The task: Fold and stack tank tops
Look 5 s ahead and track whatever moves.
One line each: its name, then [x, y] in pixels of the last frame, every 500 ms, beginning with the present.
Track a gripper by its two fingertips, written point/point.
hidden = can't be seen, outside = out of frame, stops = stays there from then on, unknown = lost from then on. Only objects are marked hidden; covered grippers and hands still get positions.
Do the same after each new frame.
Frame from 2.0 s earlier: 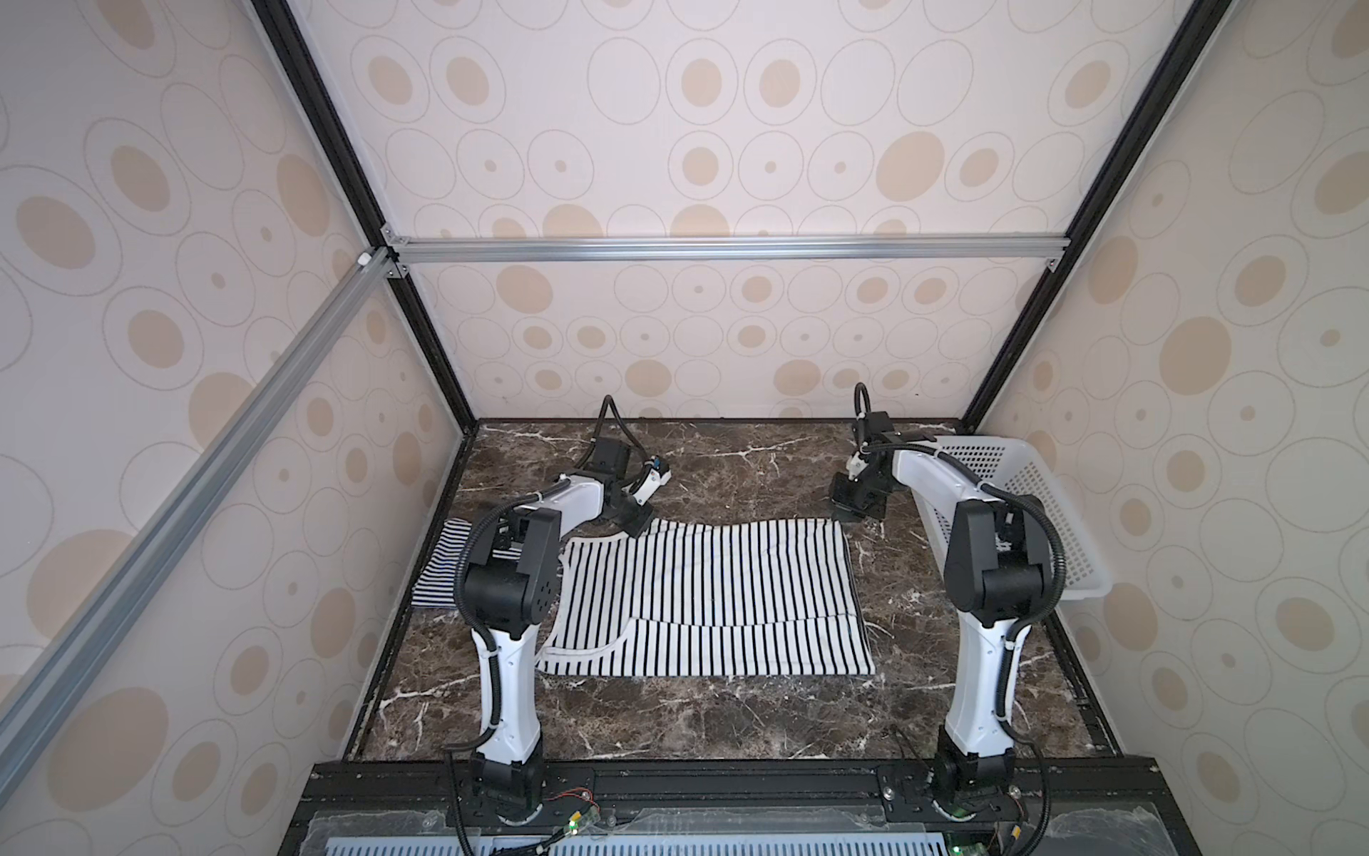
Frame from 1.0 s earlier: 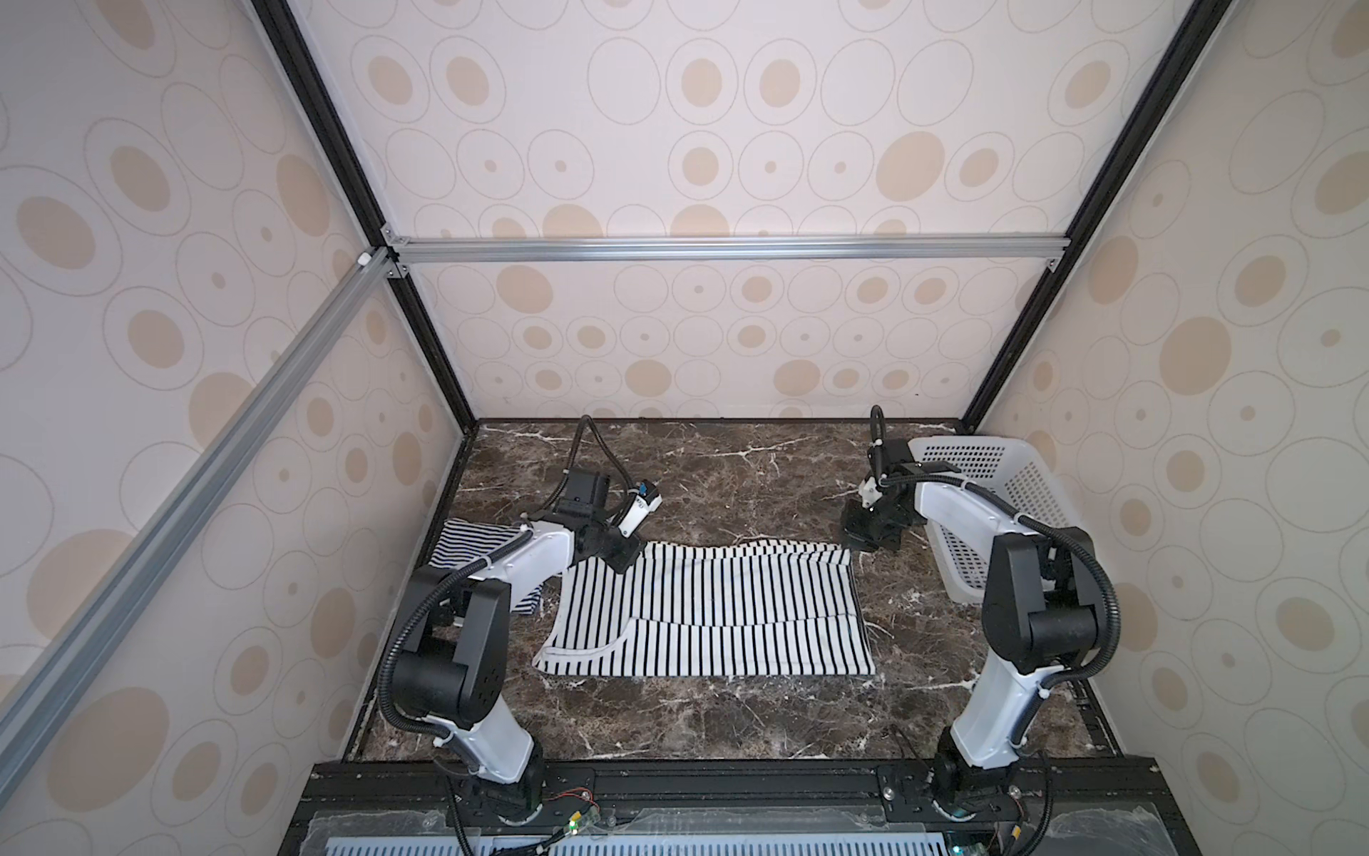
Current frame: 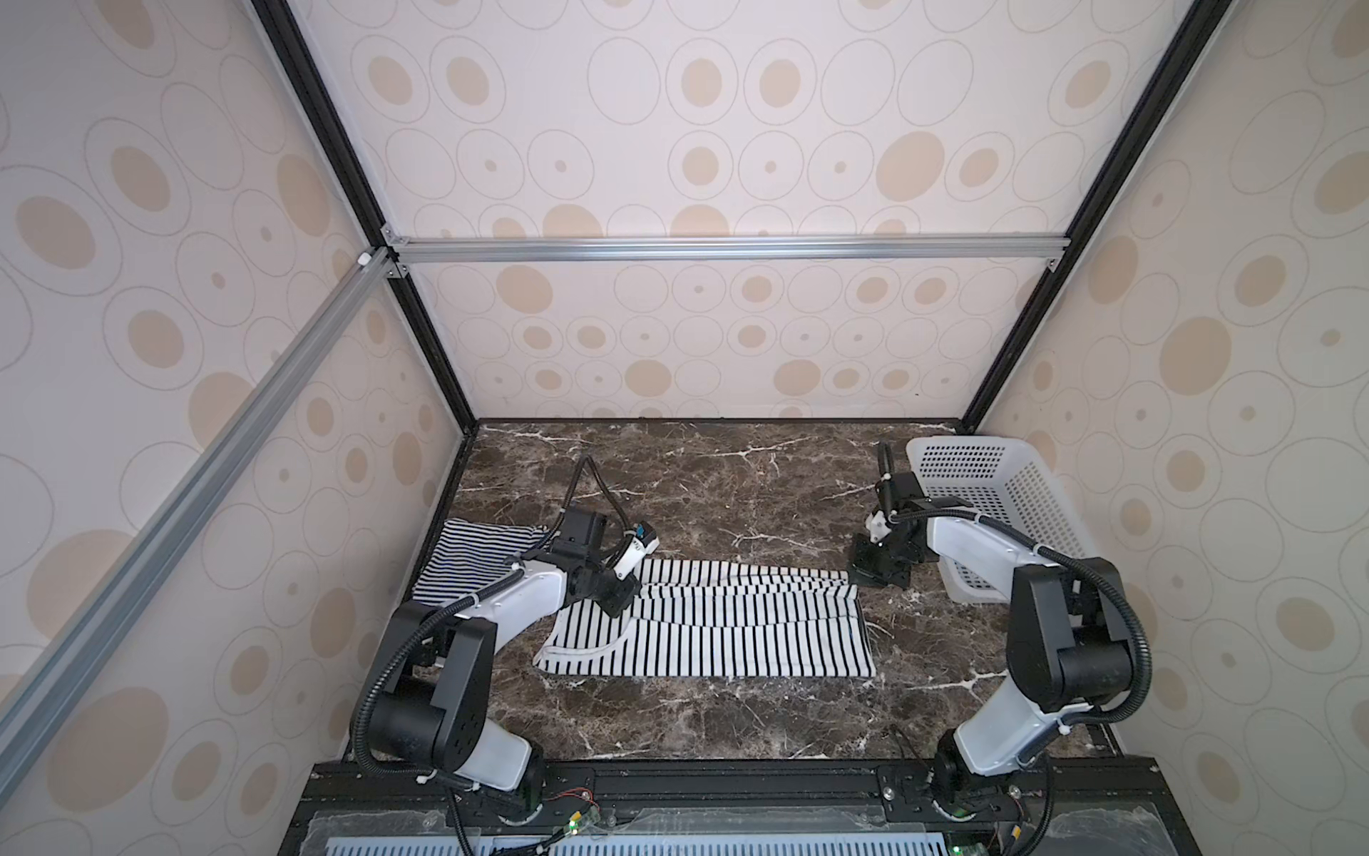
robot's left gripper: [638, 588]/[639, 589] [642, 601]/[644, 604] [637, 612]/[637, 613] [636, 620]/[637, 621] [630, 625]/[631, 626] [627, 638]/[633, 647] [583, 571]/[605, 595] [561, 569]/[584, 586] [571, 576]/[580, 583] [566, 585]/[570, 588] [563, 589]/[581, 602]
robot's right gripper: [854, 579]/[854, 579] [852, 582]/[861, 586] [854, 572]/[863, 577] [829, 591]/[838, 595] [843, 613]/[851, 616] stops

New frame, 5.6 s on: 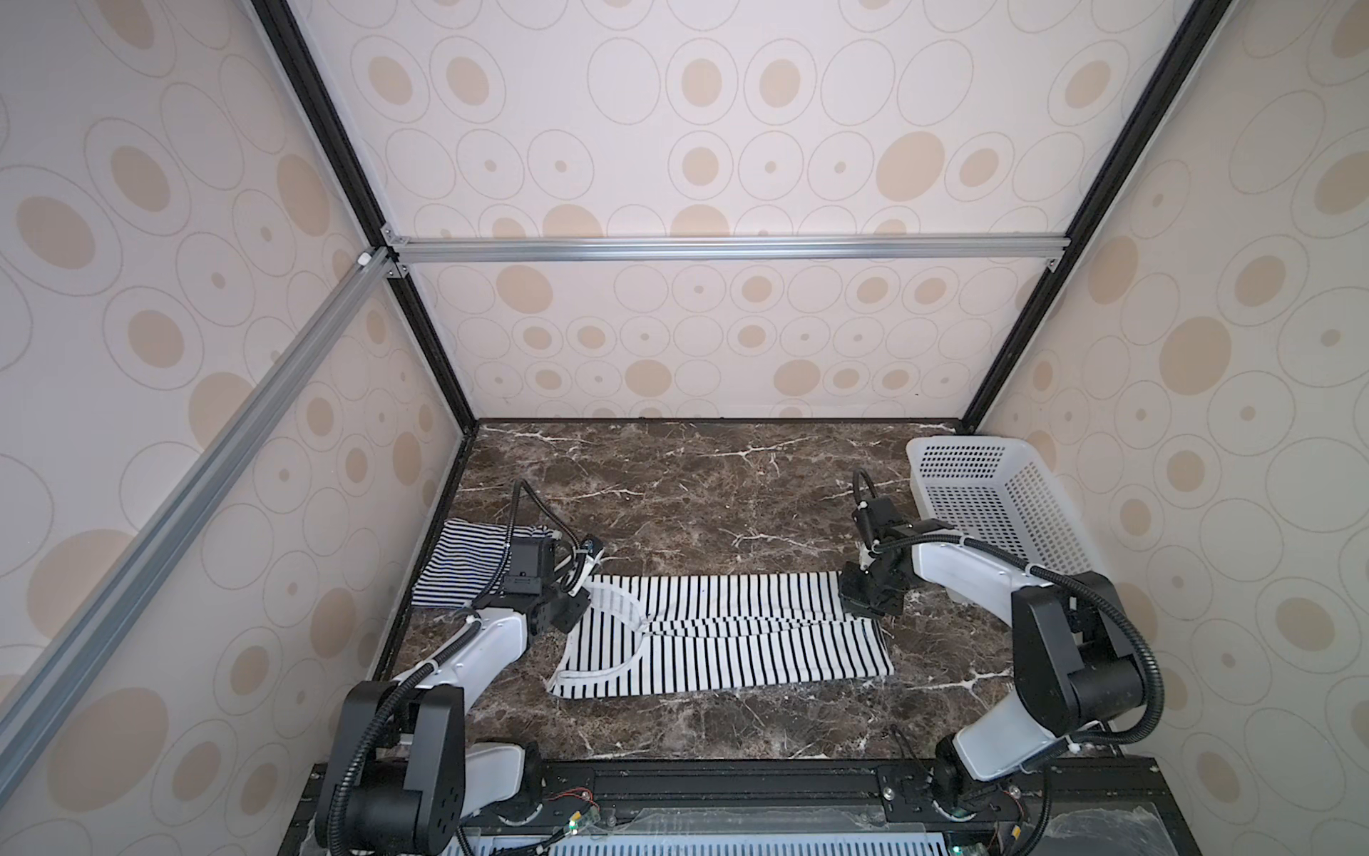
black and white striped tank top: [721, 633] [721, 633] [721, 633] [721, 633] [720, 632] [719, 631] [719, 631] [717, 628] [714, 611] [724, 589] [736, 582]
robot's left gripper: [570, 586]/[584, 596] [569, 585]/[581, 593] [573, 590]/[574, 590] [569, 605]/[569, 605] [562, 594]/[567, 598] [550, 582]/[573, 598] [585, 584]/[585, 584] [584, 592]/[584, 592] [590, 548]/[590, 548] [642, 485]/[642, 485] [659, 473]/[666, 479]

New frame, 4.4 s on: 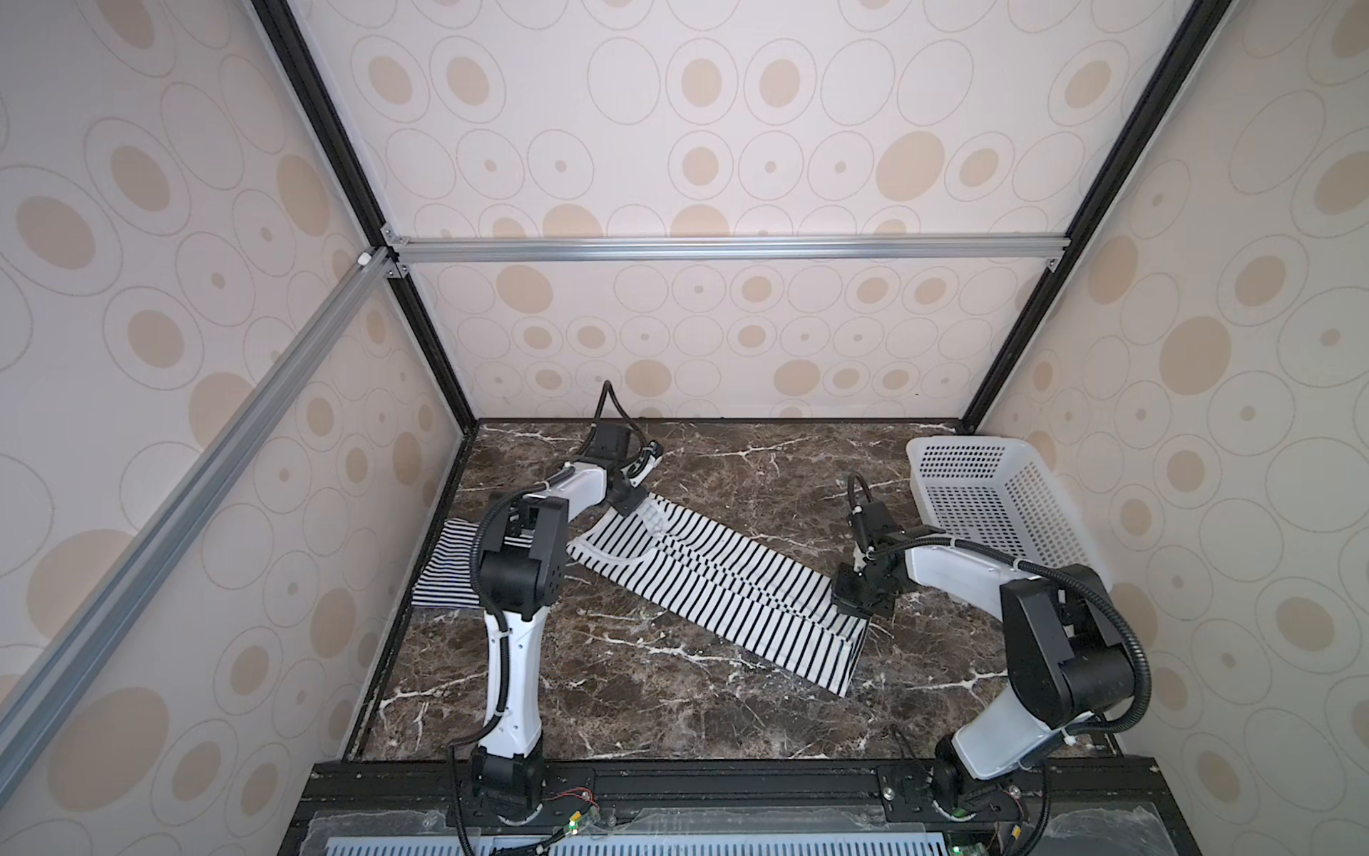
black and white striped tank top: [721, 591] [736, 582] [736, 582] [740, 582] [745, 578] [751, 574] [728, 578] [715, 583] stops
robot's left gripper: [631, 496]/[632, 496] [662, 472]/[664, 473] [648, 475]/[658, 484] [645, 538]/[655, 546] [650, 539]/[660, 547] [663, 507]/[673, 515] [669, 488]/[677, 495] [667, 488]/[676, 495] [642, 521]/[656, 533] [618, 576]/[634, 591] [630, 585]/[646, 605]
robot's right gripper: [841, 608]/[844, 609] [830, 628]/[834, 629] [822, 602]/[831, 605] [812, 595]/[821, 597] [814, 601]/[823, 603] [816, 610]/[825, 612] [776, 642]/[785, 642] [743, 655]/[758, 655] [754, 666]/[778, 668] [764, 681]/[779, 685] [768, 695]/[781, 699]

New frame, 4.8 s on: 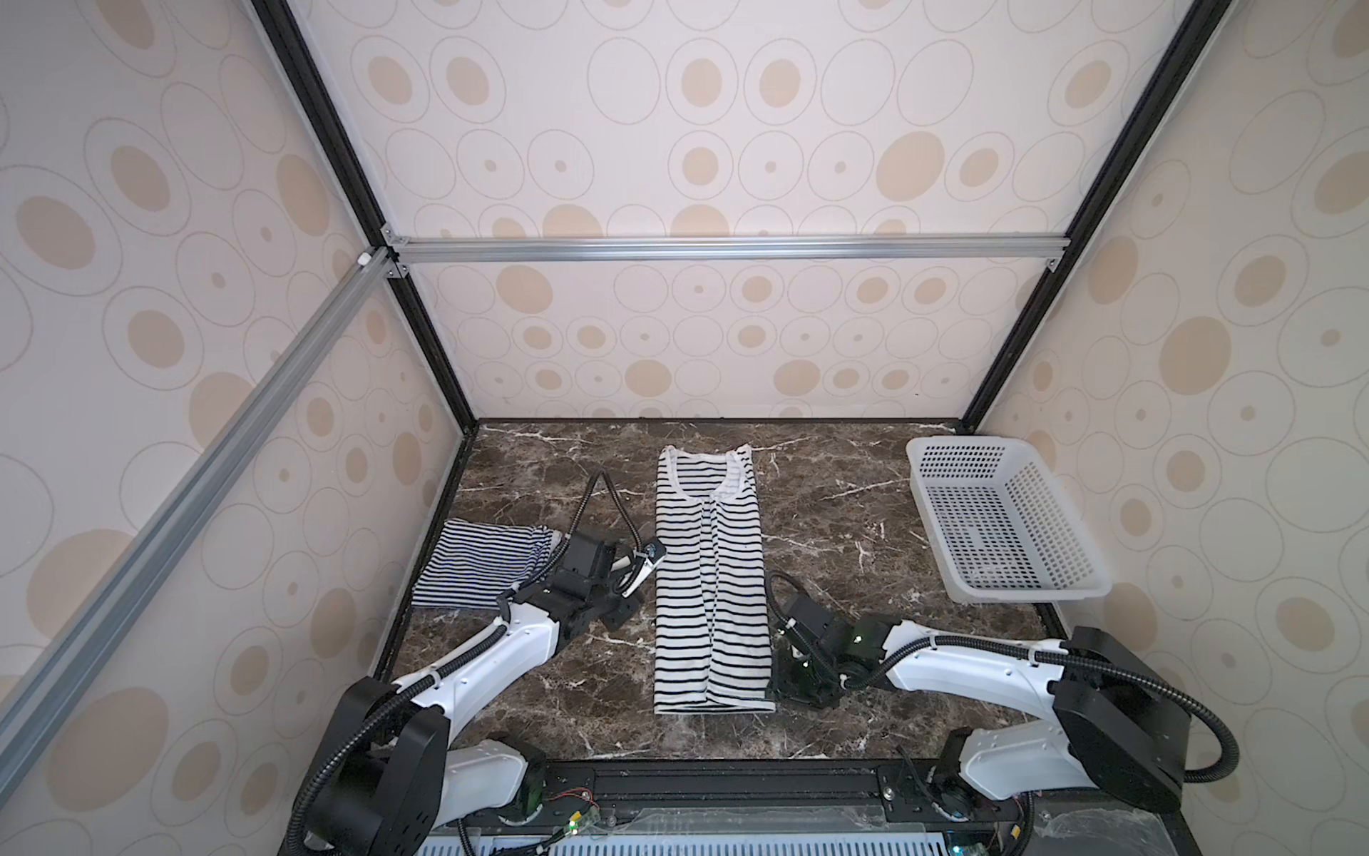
black and white striped tank top: [710, 584] [710, 584] [710, 584] [710, 583] [709, 578] [708, 569] [708, 567] [708, 566] [709, 556] [710, 537] [711, 531]
robot's left gripper: [627, 578]/[644, 597] [632, 588]/[647, 608] [635, 600]/[649, 622] [636, 614]/[648, 637] [662, 663]/[666, 684] [671, 692]/[671, 703] [670, 686]/[670, 710] [664, 687]/[664, 691] [678, 656]/[678, 659] [672, 577]/[673, 580] [670, 526]/[671, 530]
robot's right gripper: [770, 691]/[784, 695] [768, 700]/[780, 703] [766, 699]/[777, 701] [766, 701]/[766, 701] [741, 674]/[741, 674] [742, 646]/[742, 646] [745, 641]/[745, 641] [748, 641]/[748, 641] [756, 635]/[756, 635] [762, 575]/[762, 575] [762, 540]/[762, 540]

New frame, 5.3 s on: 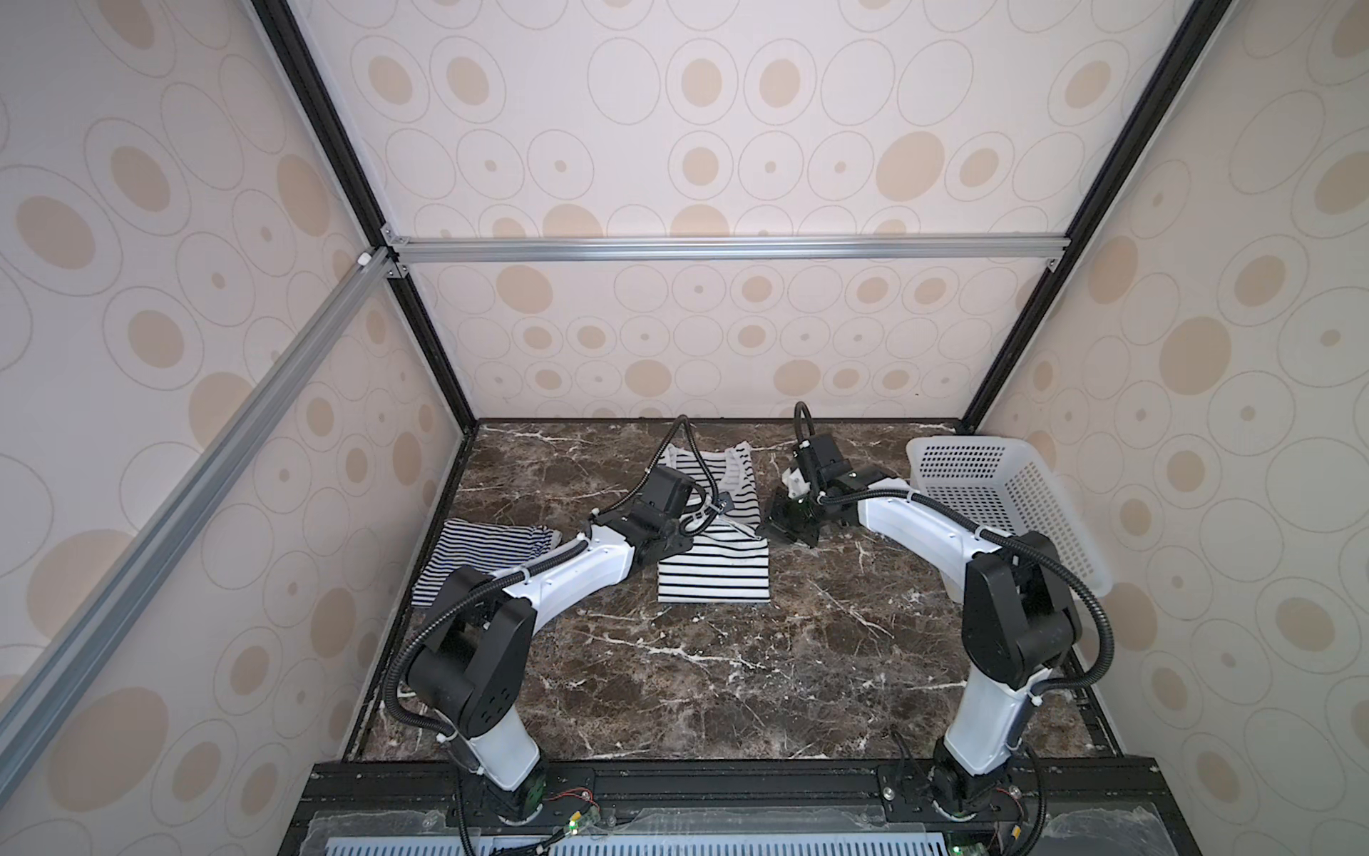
robot's left gripper: [673, 515]/[675, 518] [672, 502]/[673, 505] [673, 503]/[676, 509] [656, 485]/[668, 498] [665, 504]/[677, 517] [669, 516]/[677, 524] [673, 520]/[673, 520] [670, 504]/[670, 504] [663, 511]/[663, 511] stops
robot's right gripper: [760, 531]/[760, 531] [757, 515]/[757, 515] [755, 508]/[755, 508] [755, 507]/[755, 507] [754, 510]/[754, 510] [754, 510]/[754, 510] [754, 511]/[754, 511] [752, 500]/[752, 500] [745, 495]/[745, 495] [750, 497]/[755, 501] [749, 507]/[755, 512]

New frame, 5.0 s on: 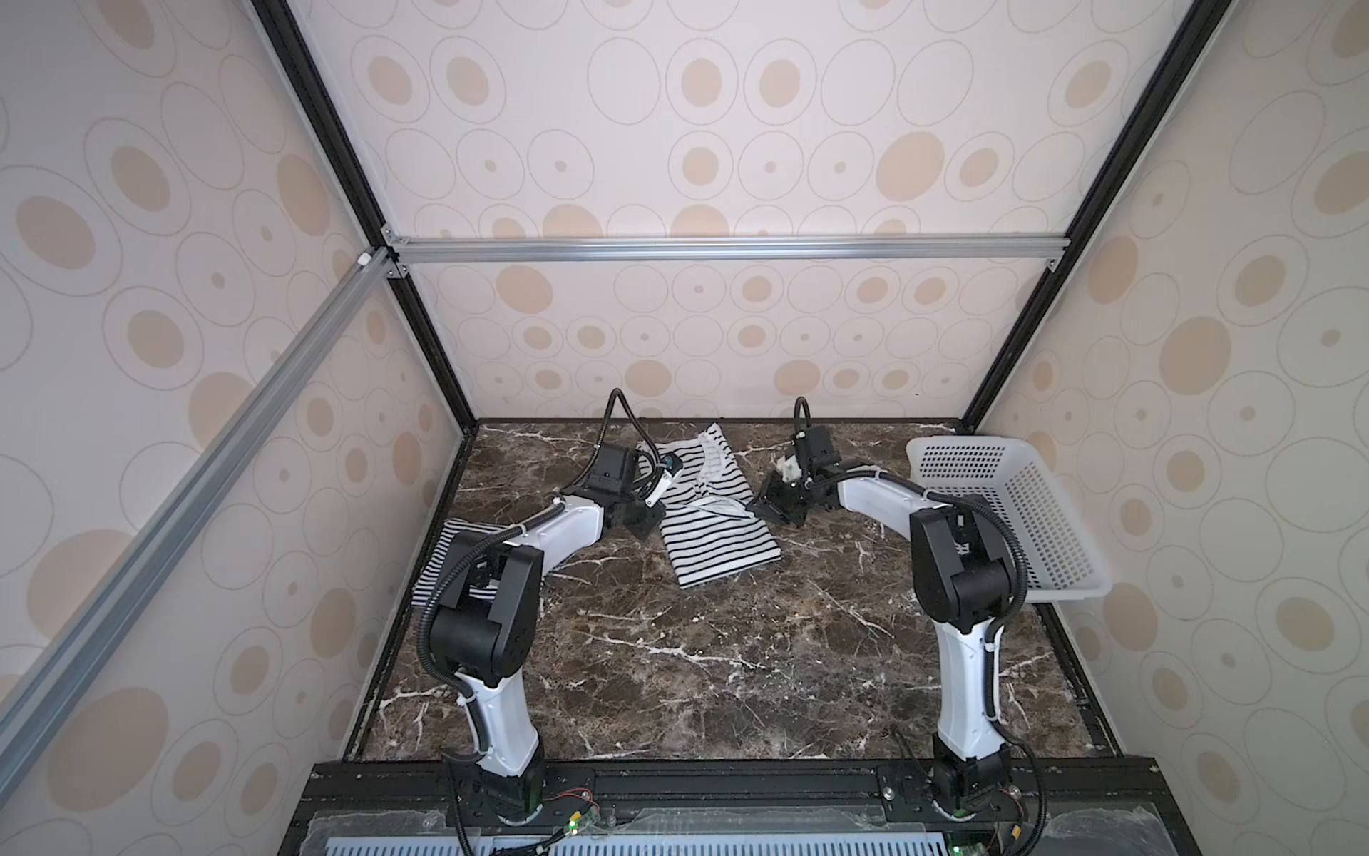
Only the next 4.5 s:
black and white striped tank top: [710, 509] [710, 509] [707, 509] [705, 523] [705, 548] [712, 578] [719, 597] [725, 594] stops
robot's left gripper: [655, 504]/[664, 513] [668, 530]/[673, 535] [661, 526]/[666, 532] [656, 530]/[662, 536] [642, 560]/[647, 567] [625, 607]/[631, 617] [644, 635]/[650, 655] [665, 654]/[670, 681] [684, 666]/[687, 693] [692, 674]/[692, 692]
robot's right gripper: [749, 507]/[755, 512] [749, 496]/[756, 501] [738, 506]/[743, 509] [736, 551]/[741, 553] [733, 609]/[739, 610] [726, 660]/[732, 660] [760, 660]/[768, 661] [771, 653]/[778, 654] [780, 635]/[788, 637] [787, 638]/[795, 640]

